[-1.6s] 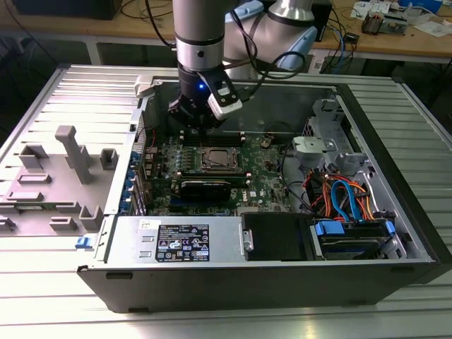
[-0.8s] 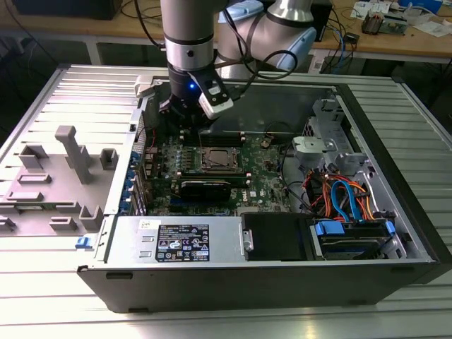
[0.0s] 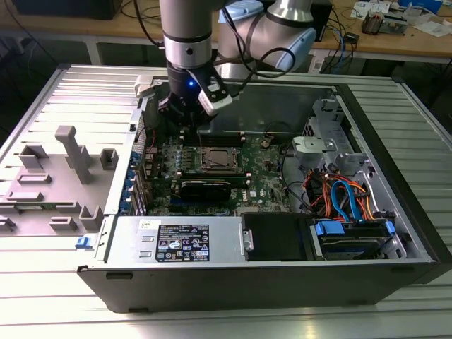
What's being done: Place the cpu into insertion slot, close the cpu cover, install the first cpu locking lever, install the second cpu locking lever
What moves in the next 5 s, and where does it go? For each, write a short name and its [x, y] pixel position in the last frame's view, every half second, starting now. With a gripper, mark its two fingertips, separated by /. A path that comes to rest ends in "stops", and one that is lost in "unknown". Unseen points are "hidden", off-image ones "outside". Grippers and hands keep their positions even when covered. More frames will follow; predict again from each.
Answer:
metal cpu locking lever: [200, 140] [200, 139] [200, 139] [200, 139] [200, 139] [202, 139] [204, 139] [209, 140] [214, 140] stops
gripper: [193, 138]/[193, 138] [193, 135]/[193, 135] [193, 132]/[193, 132] [193, 131]/[193, 131] [195, 131]/[195, 131] [198, 131]/[197, 131] [199, 131]/[199, 131] [201, 131]/[201, 131] stops

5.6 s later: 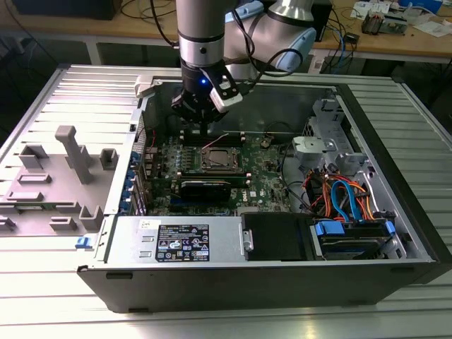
gripper: [204, 135]/[204, 135] [205, 136]/[205, 136] [205, 139]/[205, 139] [205, 139]/[205, 139] [205, 139]/[205, 139] [206, 140]/[206, 140] [208, 140]/[208, 140] [209, 141]/[208, 141] stops

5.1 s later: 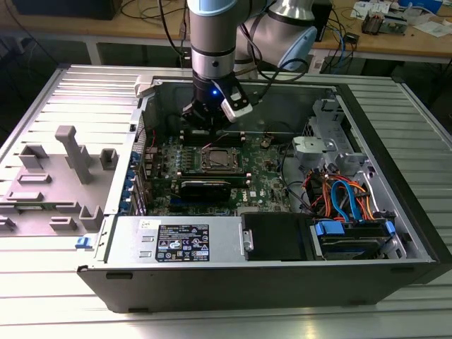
gripper: [212, 141]/[212, 141] [213, 141]/[213, 141] [215, 141]/[215, 142] [216, 142]/[216, 142] [217, 142]/[217, 142] [218, 143]/[218, 143] [219, 143]/[219, 143] [220, 144]/[220, 144] stops

